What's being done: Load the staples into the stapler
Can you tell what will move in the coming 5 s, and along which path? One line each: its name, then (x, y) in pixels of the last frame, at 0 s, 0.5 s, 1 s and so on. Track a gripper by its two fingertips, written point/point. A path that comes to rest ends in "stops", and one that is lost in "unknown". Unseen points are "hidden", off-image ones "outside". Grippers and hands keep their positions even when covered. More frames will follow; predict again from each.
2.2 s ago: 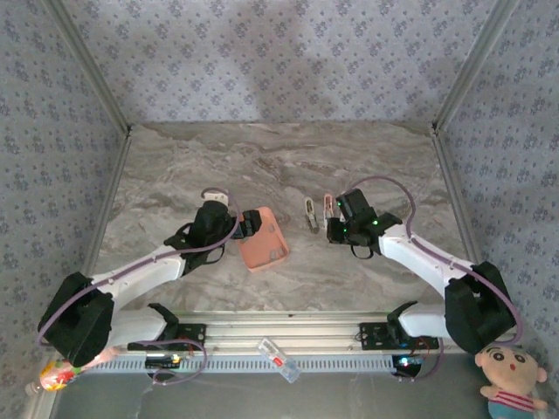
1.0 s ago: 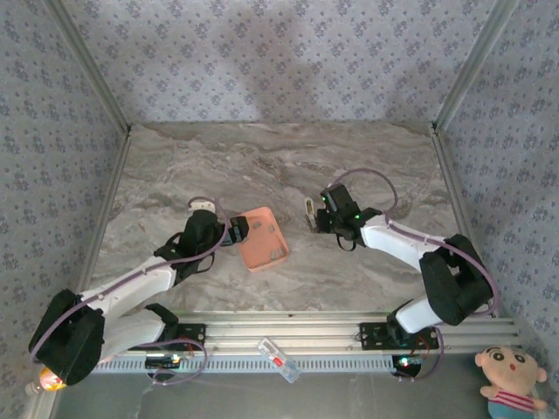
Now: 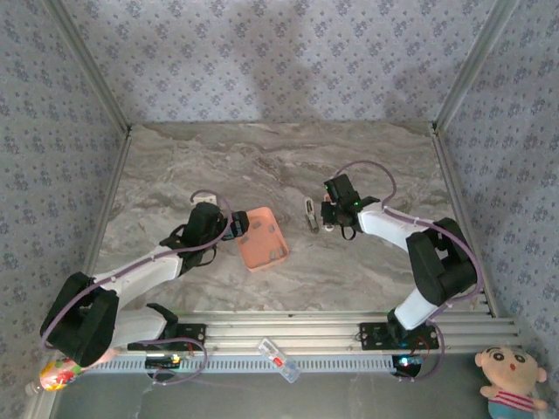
robot's left gripper: (215, 223)/(242, 216) (215, 222)/(242, 216) (217, 222)/(244, 216) (218, 222)/(244, 216) (218, 222)/(244, 216) (218, 222)/(244, 216) (218, 222)/(244, 216) (218, 222)/(244, 216) (221, 220)/(248, 214) (242, 203)/(266, 200) (279, 185)/(296, 186)
robot's right gripper: (330, 212)/(333, 212) (329, 216)/(332, 215) (329, 210)/(332, 210) (328, 212)/(331, 212) (328, 212)/(331, 212) (328, 215)/(331, 215) (329, 218)/(332, 218) (327, 219)/(335, 219) (330, 209)/(339, 210) (321, 230)/(329, 233) (318, 231)/(326, 234)

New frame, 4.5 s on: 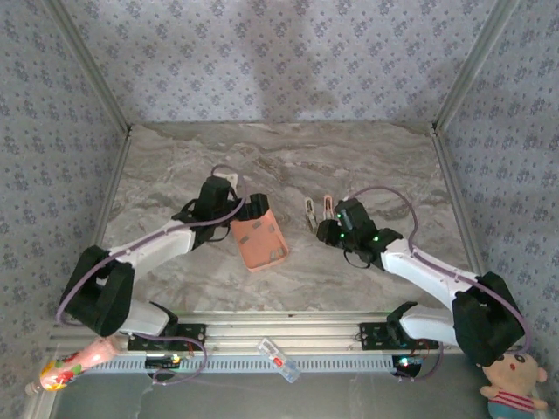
robot's left gripper: (241, 204)/(265, 201) (278, 185)/(295, 186) (304, 195)/(318, 197) (317, 216)/(326, 221) (299, 215)/(310, 221) (276, 218)/(290, 223) (253, 210)/(270, 212) (253, 211)/(269, 211) (254, 214)/(271, 214) (263, 203)/(279, 203) (297, 186)/(311, 187)
robot's right gripper: (321, 230)/(330, 232) (318, 231)/(326, 234) (322, 231)/(329, 235) (325, 231)/(332, 235) (323, 230)/(331, 235) (322, 230)/(331, 235) (318, 218)/(326, 223) (315, 217)/(321, 221) (318, 227)/(320, 228) (319, 219)/(326, 221) (343, 231)/(349, 236)

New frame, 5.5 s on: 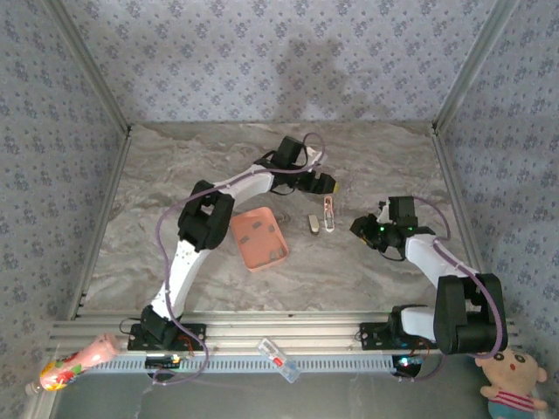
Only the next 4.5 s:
robot's left gripper: (325, 189)/(336, 190) (338, 200)/(347, 202) (332, 218)/(341, 222) (295, 201)/(306, 202) (282, 197)/(295, 198) (192, 163)/(224, 164) (136, 209)/(168, 199) (151, 210)/(180, 203) (152, 205)/(181, 199) (153, 204)/(182, 199)
robot's right gripper: (351, 229)/(357, 234) (354, 227)/(359, 232) (352, 225)/(358, 230) (332, 210)/(339, 216) (335, 220)/(342, 225) (377, 182)/(391, 189) (383, 191)/(412, 199) (372, 205)/(401, 207) (373, 199)/(403, 201) (373, 199)/(402, 201)

